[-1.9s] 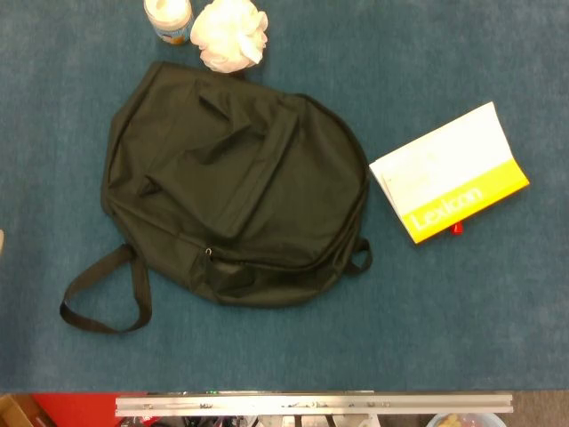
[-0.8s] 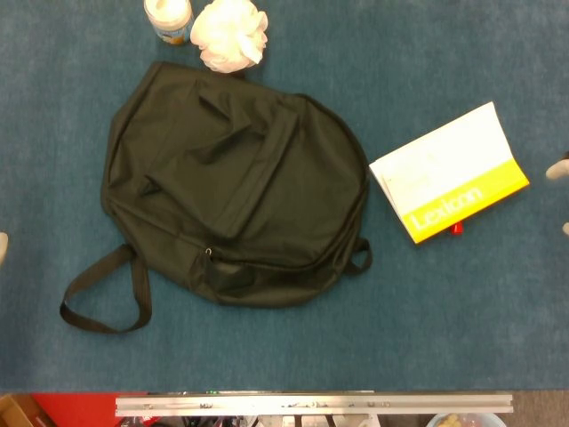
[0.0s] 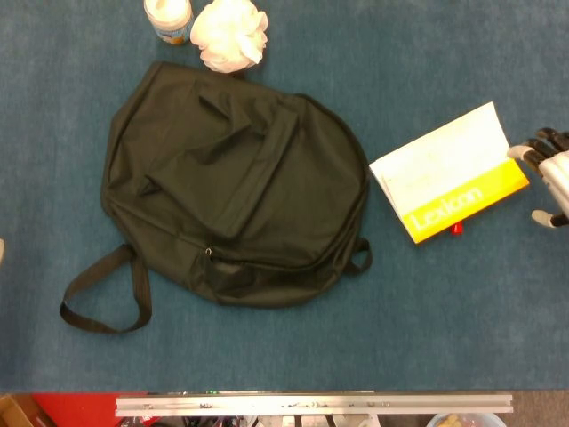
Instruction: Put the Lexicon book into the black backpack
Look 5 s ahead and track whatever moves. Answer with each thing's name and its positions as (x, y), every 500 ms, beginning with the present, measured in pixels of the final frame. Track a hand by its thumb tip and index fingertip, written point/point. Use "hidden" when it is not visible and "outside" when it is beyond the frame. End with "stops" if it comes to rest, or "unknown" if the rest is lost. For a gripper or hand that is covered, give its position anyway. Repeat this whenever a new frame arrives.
white and yellow Lexicon book: (451, 172) (451, 172) (451, 172) (448, 171) (431, 160) (420, 147) (422, 132) (447, 94) (505, 46) (544, 26) (543, 31)
left robot hand: (2, 241)/(0, 184) (0, 244)/(0, 187) outside outside outside outside outside (45, 224)/(65, 160) (97, 240)/(131, 186) (175, 261)/(224, 216) (225, 268)/(280, 218)
right robot hand: (533, 213)/(509, 154) (517, 204)/(493, 145) (506, 204)/(479, 151) (493, 199)/(468, 152) (477, 177)/(459, 146) (462, 159)/(453, 134) (462, 145)/(458, 121) (491, 113)/(488, 91) outside outside outside

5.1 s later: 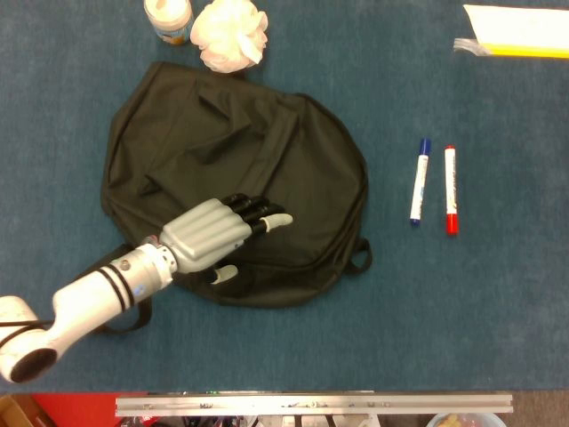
white and yellow Lexicon book: (543, 32) (552, 33) (560, 34) (565, 33) (567, 30) (567, 27) (521, 65) (450, 126) (387, 164) (337, 184) (310, 180)
left robot hand: (236, 270)/(292, 219) (267, 271)/(318, 220) (280, 276)/(329, 223) (291, 267)/(333, 208) (300, 250)/(329, 195) (302, 221)/(313, 192) (295, 196)/(299, 170) (283, 180)/(283, 149) (278, 171)/(277, 138) (269, 160)/(267, 125) (261, 150)/(258, 118)
right robot hand: outside outside outside outside outside outside outside (488, 156)/(485, 137) (436, 176)/(428, 159) (381, 190)/(370, 177) (348, 188)/(335, 175)

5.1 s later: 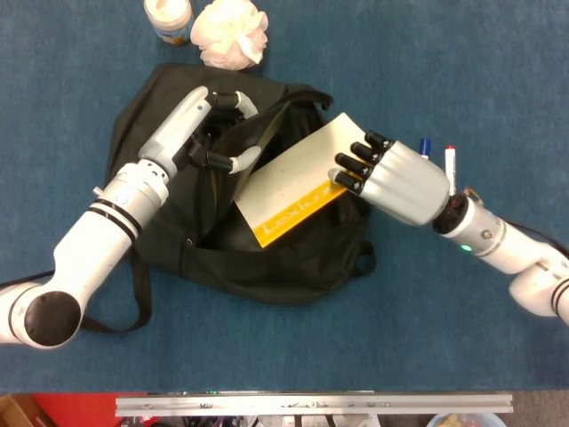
white and yellow Lexicon book: (306, 179) (279, 180) (279, 197) (277, 199) (263, 194) (250, 195) (256, 192) (263, 188) (266, 187) (271, 189) (277, 190)
left robot hand: (260, 149)/(256, 117) (256, 144)/(252, 111) (252, 142)/(249, 113) (248, 144)/(245, 117) (246, 146)/(243, 119) (244, 145)/(241, 119) (241, 144)/(238, 119) (237, 140)/(234, 114) (233, 134)/(231, 108) (228, 126)/(224, 100) (231, 143)/(232, 116)
right robot hand: (342, 187)/(329, 173) (309, 187)/(296, 175) (308, 210)/(295, 202) (307, 214)/(294, 208) (290, 213)/(277, 206) (275, 215)/(261, 208) (282, 209)/(263, 196) (299, 202)/(268, 175) (316, 197)/(269, 155) (334, 200)/(282, 150) (413, 187)/(368, 134)

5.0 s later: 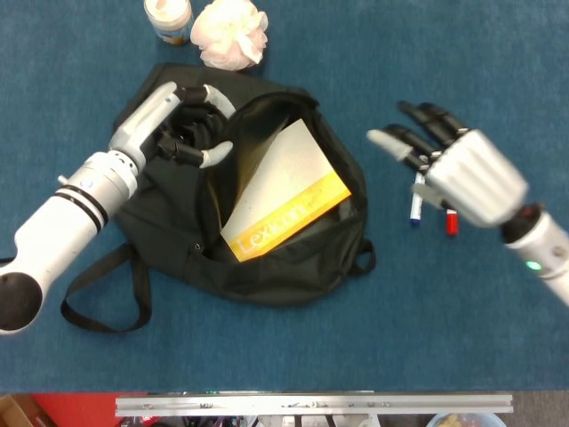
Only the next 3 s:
left robot hand: (231, 143)/(232, 116) (245, 178)/(261, 126) (243, 188)/(261, 121) (198, 159)/(214, 94) (105, 161)/(118, 112) (33, 197)/(37, 153) (18, 214)/(21, 173)
right robot hand: (413, 187)/(368, 134) (483, 167)/(458, 102) (523, 155)/(511, 80) (547, 165)/(530, 93) outside outside outside

